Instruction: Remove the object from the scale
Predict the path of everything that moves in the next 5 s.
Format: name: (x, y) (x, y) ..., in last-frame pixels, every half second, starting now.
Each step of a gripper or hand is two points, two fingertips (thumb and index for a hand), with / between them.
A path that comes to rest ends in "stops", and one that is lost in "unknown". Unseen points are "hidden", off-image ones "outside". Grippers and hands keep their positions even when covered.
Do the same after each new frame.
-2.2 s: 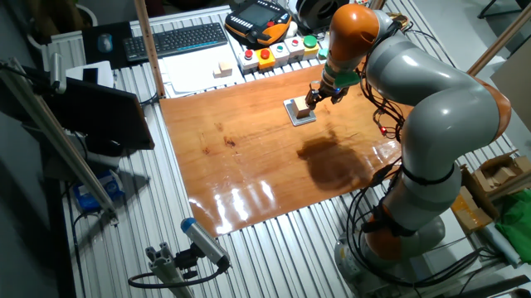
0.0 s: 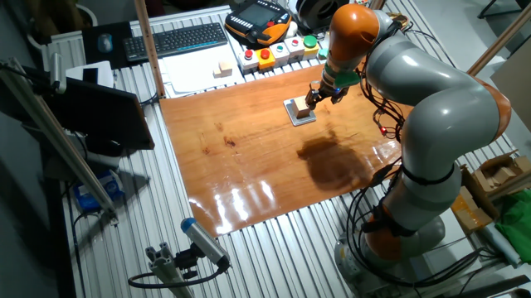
gripper: (311, 107)/(331, 102) (311, 107)/(331, 102) (311, 107)/(331, 102) (312, 107)/(328, 104) (317, 107)/(323, 105) (319, 105)/(319, 105) (315, 105)/(315, 105) (312, 107)/(312, 107) stops

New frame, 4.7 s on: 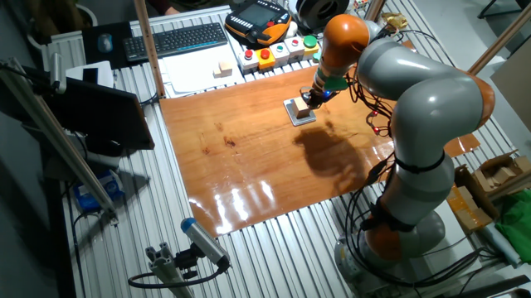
human hand: (168, 13)/(178, 12) (168, 13)/(178, 12) (168, 13)/(178, 12) (168, 13)/(177, 12) (168, 13)/(177, 12) (183, 11)/(199, 9) outside outside outside outside outside
gripper: (311, 107)/(311, 107) (310, 106)/(310, 106) (310, 106)/(310, 106) (310, 106)/(310, 106) (310, 106)/(310, 106) (308, 103)/(309, 103) (301, 101)/(308, 100) (295, 99)/(310, 97) (293, 100)/(312, 96) stops

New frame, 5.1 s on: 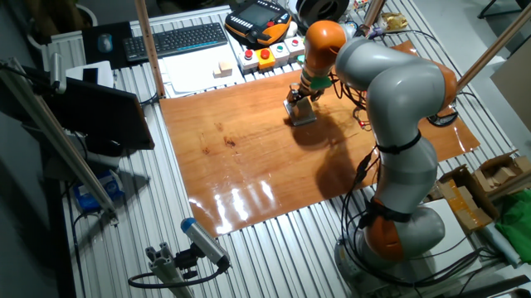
wooden cube: (301, 107) (301, 107) (301, 107) (301, 107) (302, 107) (305, 105) (317, 102) (326, 102) (329, 105) stops
gripper: (291, 104)/(310, 99) (291, 106)/(310, 101) (291, 107)/(310, 102) (291, 107)/(309, 102) (293, 107)/(307, 103) (297, 105)/(311, 101) (308, 103)/(321, 99) (317, 104)/(330, 100) (320, 106)/(333, 102) stops

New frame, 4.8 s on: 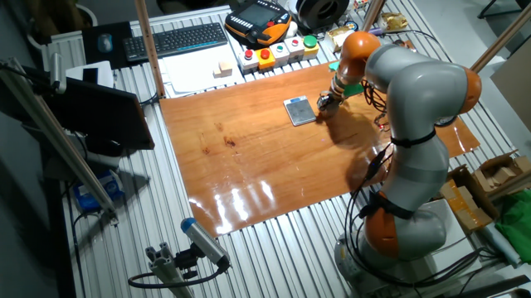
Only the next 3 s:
gripper: (320, 108)/(333, 104) (320, 108)/(333, 104) (317, 107)/(335, 102) (313, 100)/(331, 95) (308, 98)/(322, 95) (308, 98)/(311, 98) (310, 100)/(310, 100)

